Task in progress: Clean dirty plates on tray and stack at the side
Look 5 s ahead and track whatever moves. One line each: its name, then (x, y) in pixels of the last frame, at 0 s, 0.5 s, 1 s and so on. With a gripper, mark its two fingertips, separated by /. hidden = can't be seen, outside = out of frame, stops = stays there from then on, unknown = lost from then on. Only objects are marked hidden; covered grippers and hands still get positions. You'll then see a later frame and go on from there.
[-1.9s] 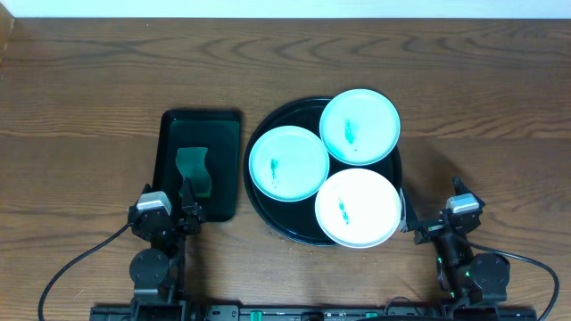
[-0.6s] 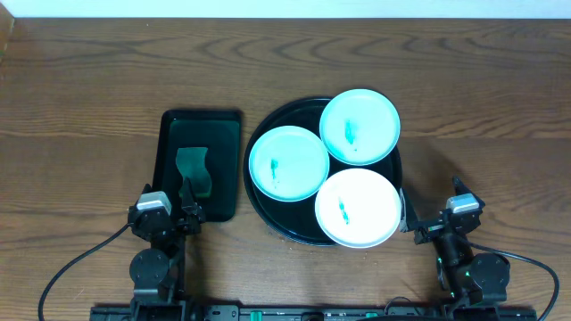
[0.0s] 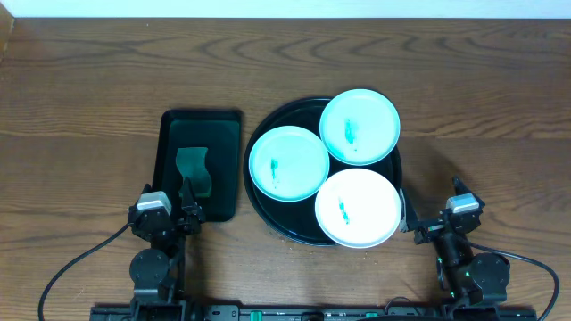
robot's left gripper: (149, 184)/(186, 179) (149, 184)/(186, 179) (148, 183)/(185, 178) (144, 179)/(182, 174) (152, 152)/(192, 150) (181, 156)/(216, 154) (181, 160)/(215, 156) (162, 160)/(197, 153) (163, 162)/(197, 155) (159, 166)/(192, 158) (175, 164)/(197, 159)
robot's right gripper: (403, 188)/(451, 178) (404, 188)/(452, 178) (405, 187)/(453, 177) (405, 184)/(454, 173) (402, 137)/(450, 125) (381, 120)/(419, 118) (334, 147)/(359, 145) (322, 158)/(337, 158) (324, 162)/(334, 162) (324, 164)/(324, 164) (323, 163)/(323, 163)

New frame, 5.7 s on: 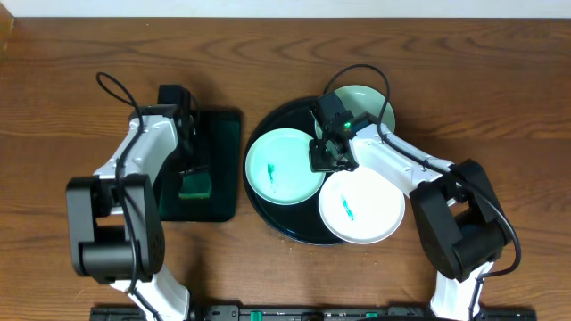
green sponge: (194, 176) (194, 178) (186, 166) (225, 160) (252, 158) (264, 161) (275, 164) (279, 169) (282, 175) (285, 176) (288, 175)
robot's left gripper: (185, 168)/(202, 165) (190, 170)/(192, 169) (183, 151)/(186, 150) (226, 142)/(228, 141) (265, 157)/(267, 157) (285, 152)/(287, 152) (276, 157)/(278, 157) (275, 156)/(277, 156) (283, 165)/(285, 165) (270, 148)/(272, 148) (290, 166)/(292, 166)

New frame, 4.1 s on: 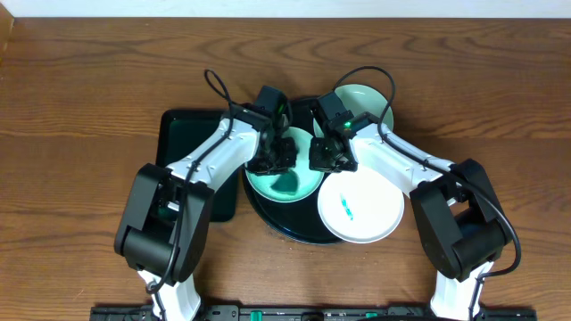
mint green plate: (285, 164) (284, 165) (284, 165) (284, 164) (284, 163) (289, 158) (295, 130) (299, 128) (311, 139) (382, 119) (438, 133)
green sponge: (283, 177) (285, 176) (288, 175) (269, 157) (242, 138) (205, 134) (195, 132) (195, 131) (199, 132) (212, 133) (213, 132)
robot's left gripper: (288, 163)/(290, 163) (266, 155)/(268, 154) (295, 162)/(297, 162) (265, 157)/(267, 157) (241, 120)/(243, 119) (192, 116)/(194, 115) (189, 114)/(192, 113) (189, 113)/(192, 112) (193, 114)/(195, 113) (210, 114)/(212, 114) (211, 114)/(213, 113)
robot's right gripper: (323, 164)/(323, 164) (323, 163)/(323, 163) (323, 163)/(323, 163) (323, 163)/(323, 163) (322, 163)/(322, 163) (322, 141)/(322, 141) (328, 120)/(328, 120) (330, 123)/(330, 123) (345, 130)/(345, 130) (445, 118)/(445, 118) (473, 156)/(473, 156)

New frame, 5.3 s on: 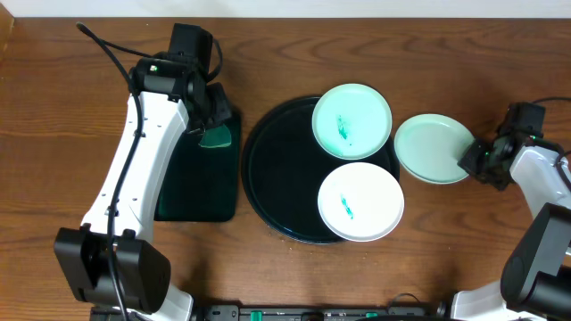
white plate: (360, 202) (360, 202) (360, 202) (360, 202) (341, 198) (294, 180) (294, 181) (290, 177) stops
green sponge: (213, 132) (214, 134) (214, 136) (214, 137) (215, 138) (216, 138) (231, 144) (262, 170) (275, 179) (275, 181) (284, 181)
robot's left gripper: (211, 113)/(213, 113) (211, 113)/(213, 112) (211, 120)/(213, 119) (211, 120)/(213, 119) (212, 120)/(214, 120) (213, 121)/(215, 120) (232, 125)/(234, 125) (267, 153)/(269, 153) (279, 169)/(281, 169) (293, 164)/(295, 164) (284, 171)/(286, 171)
robot's right gripper: (474, 167)/(474, 167) (464, 164)/(477, 172) (408, 171)/(423, 175) (393, 196)/(401, 197) (378, 187)/(378, 187) (334, 181)/(334, 181) (331, 177)/(333, 177) (328, 177)/(328, 177) stops

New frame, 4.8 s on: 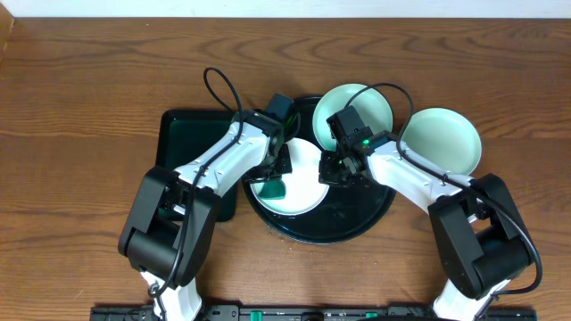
white plate: (289, 176) (289, 176) (288, 176) (288, 176) (287, 177) (292, 177) (314, 161) (323, 151) (310, 158) (382, 123) (435, 132)
green sponge: (272, 183) (302, 178) (266, 177) (256, 171) (241, 159) (204, 125) (194, 123) stops
robot's left gripper: (271, 172)/(273, 172) (308, 164)/(310, 164) (263, 167)/(265, 167) (295, 169)/(297, 169) (232, 139)/(234, 139) (202, 107)/(204, 106) (189, 105)/(192, 104) stops
robot's right gripper: (327, 178)/(327, 178) (327, 177)/(327, 177) (327, 177)/(327, 177) (327, 178)/(327, 178) (326, 178)/(326, 178) (329, 176)/(329, 176) (353, 154)/(353, 154) (354, 150)/(354, 150) (343, 155)/(343, 155) (406, 124)/(406, 124) (485, 155)/(485, 155)

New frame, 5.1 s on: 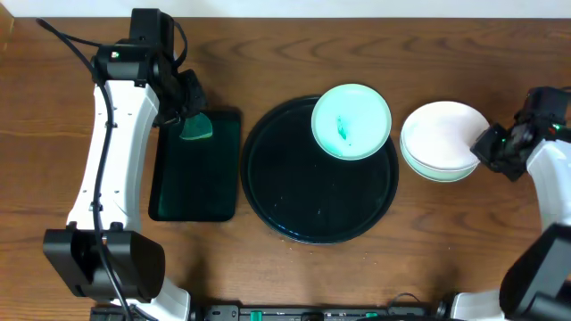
mint green plate: (352, 121) (352, 121) (352, 121) (346, 124) (326, 148) (312, 163) (309, 163) (308, 161) stops
green sponge: (194, 123) (194, 122) (194, 121) (194, 120) (198, 128) (221, 137) (264, 152) (290, 168) (296, 167) (306, 173) (308, 167)
robot's left gripper: (189, 104)/(192, 104) (189, 104)/(191, 103) (189, 103)/(191, 102) (189, 102)/(191, 102) (190, 107)/(192, 106) (219, 116)/(221, 116) (279, 141)/(281, 141) (298, 158)/(300, 158) (316, 154)/(318, 154) (298, 160)/(300, 160) (316, 152)/(318, 152)
robot's right gripper: (483, 155)/(483, 155) (466, 142)/(484, 155) (398, 102)/(414, 102) (382, 113)/(382, 113) (372, 134)/(372, 134) (348, 163)/(348, 163) stops

